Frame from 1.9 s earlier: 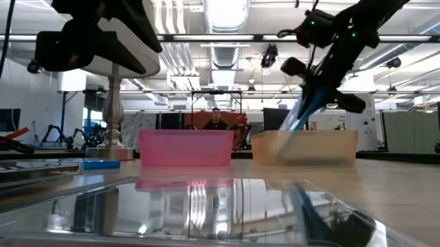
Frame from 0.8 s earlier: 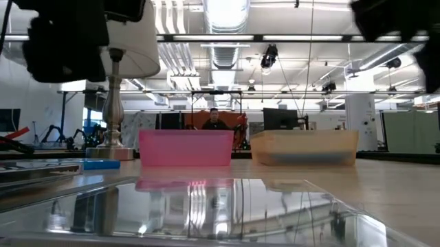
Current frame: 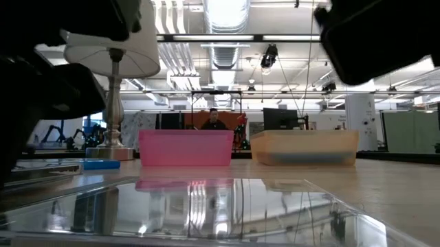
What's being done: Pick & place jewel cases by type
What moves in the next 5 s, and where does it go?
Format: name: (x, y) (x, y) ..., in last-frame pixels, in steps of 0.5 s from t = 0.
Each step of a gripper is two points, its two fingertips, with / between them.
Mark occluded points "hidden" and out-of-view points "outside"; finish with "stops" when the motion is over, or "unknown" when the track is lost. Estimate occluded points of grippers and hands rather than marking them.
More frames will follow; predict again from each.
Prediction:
clear CD jewel case: (199, 211) (199, 211) (207, 210) (208, 183) (169, 131) (118, 110) (117, 110) (128, 109) (160, 112) (155, 112) (151, 100)
robot's left gripper: outside outside (5, 217)/outside (20, 216)/outside (23, 215)/outside (37, 212)/outside (42, 210)/outside (77, 200)/(23, 199) (113, 160)/(86, 157) (113, 157)/(88, 153) (110, 154)/(84, 151)
robot's right gripper: outside (285, 147)/outside (245, 160)/(344, 241) (250, 78)/(330, 165) outside/(292, 65) outside outside/(197, 5) outside/(188, 34) outside/(212, 67) (182, 22)/(221, 74) (199, 44)/(213, 61)

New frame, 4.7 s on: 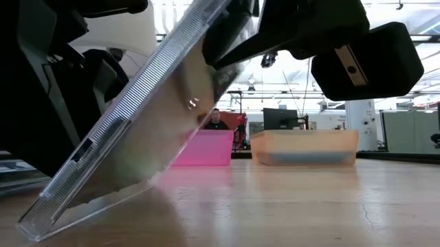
clear CD jewel case: (149, 111) (153, 93) (157, 74) (172, 67) (178, 100) (178, 137) (182, 161) stops
clear CD jewel case: (24, 170) (24, 170) (24, 170) (24, 170) (24, 170) (24, 170) (24, 170) (24, 170) (24, 170) (17, 163) (17, 126)
robot's left gripper: (113, 157)/(88, 154) (98, 140)/(68, 135) (73, 75)/(48, 63) outside outside outside outside outside outside outside outside
robot's right gripper: (189, 32)/(215, 66) (209, 59)/(220, 72) (189, 45)/(196, 54) (185, 47)/(188, 51) (197, 85)/(199, 88) (185, 125)/(189, 130) (213, 82)/(234, 95) (120, 31)/(167, 87) outside/(28, 199) outside/(0, 204) outside/(22, 143)

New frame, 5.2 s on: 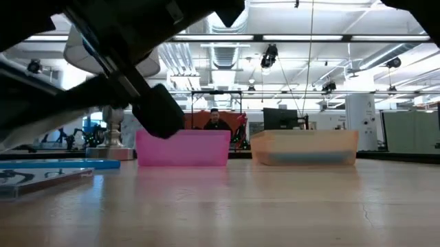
clear CD jewel case: (17, 111) (17, 95) (38, 60) (129, 79) (181, 103) (177, 128) (182, 143) (184, 157) stops
clear jewel case with dark spine: (27, 180) (32, 180) (52, 176) stops
robot's left gripper: outside outside outside outside (3, 15)/outside (5, 17)/outside (16, 22)/(17, 3) outside outside outside outside
robot's right gripper: outside/(0, 124) outside (46, 49)/(49, 52) (148, 45)/(149, 47) (196, 89)/(197, 90) (190, 121)/(193, 124) (216, 100)/(233, 111) (213, 60)/(238, 83) (110, 115)/(148, 148) (101, 129)/(139, 159) (126, 121)/(151, 144)

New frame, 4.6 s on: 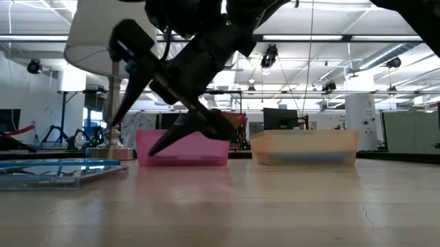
clear jewel case with dark spine: (52, 176) (54, 178) (56, 179) (58, 180) (54, 167) (50, 154) (27, 113) (9, 86) (10, 86) (25, 101) (25, 97)
robot's right gripper: (113, 128)/(147, 154) (125, 125)/(150, 148) (97, 137)/(122, 163) (93, 153)/(121, 177) (103, 161)/(136, 186) (82, 123)/(115, 160) (51, 33)/(81, 89) outside/(14, 32) outside/(18, 66) outside/(37, 111) (4, 70)/(33, 104)

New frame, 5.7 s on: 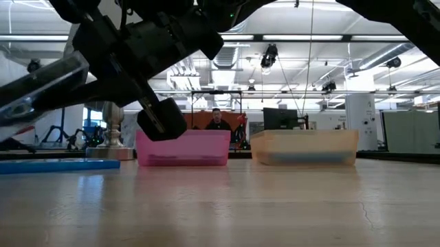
clear jewel case with dark spine: (29, 99) (52, 52) (164, 87) (178, 130) (183, 142) (187, 152) stops
blue plastic disc case: (54, 165) (54, 165) (54, 165) (54, 165) (54, 165) (54, 165) (57, 165) (61, 167) (71, 174) (82, 182) (79, 178)
robot's left gripper: outside outside outside outside outside (46, 70)/(55, 67) (57, 125)/(67, 126) (68, 169)/(68, 169) (114, 89)/(114, 89) (84, 156)/(89, 154) (47, 193)/(53, 189)
robot's right gripper: (28, 96)/(33, 101) (79, 49)/(80, 50) (170, 78)/(170, 78) (186, 118)/(187, 119) (195, 115)/(212, 127) (224, 77)/(245, 92) (178, 79)/(211, 112) (178, 79)/(207, 108) (201, 78)/(232, 110) (159, 93)/(212, 138) (132, 185)/(197, 226)

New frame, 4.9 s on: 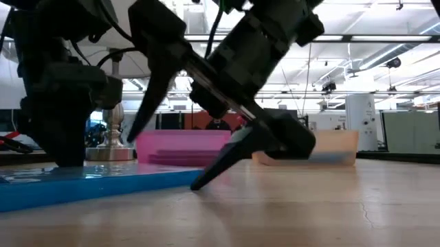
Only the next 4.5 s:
blue plastic disc case: (81, 185) (71, 150) (88, 125) (80, 111) (238, 103) (305, 129) (309, 150) stops
robot's left gripper: (55, 190)/(61, 187) (39, 187)/(43, 177) (44, 185)/(47, 172) (58, 182)/(62, 170) (22, 54)/(12, 22) (49, 46)/(46, 18) (71, 47)/(73, 22) outside outside outside
robot's right gripper: (138, 174)/(202, 214) (103, 123)/(153, 171) (87, 42)/(124, 94) (116, 87)/(147, 121) (259, 52)/(261, 54) (292, 87)/(307, 92) (308, 43)/(322, 60) outside outside outside/(332, 0)

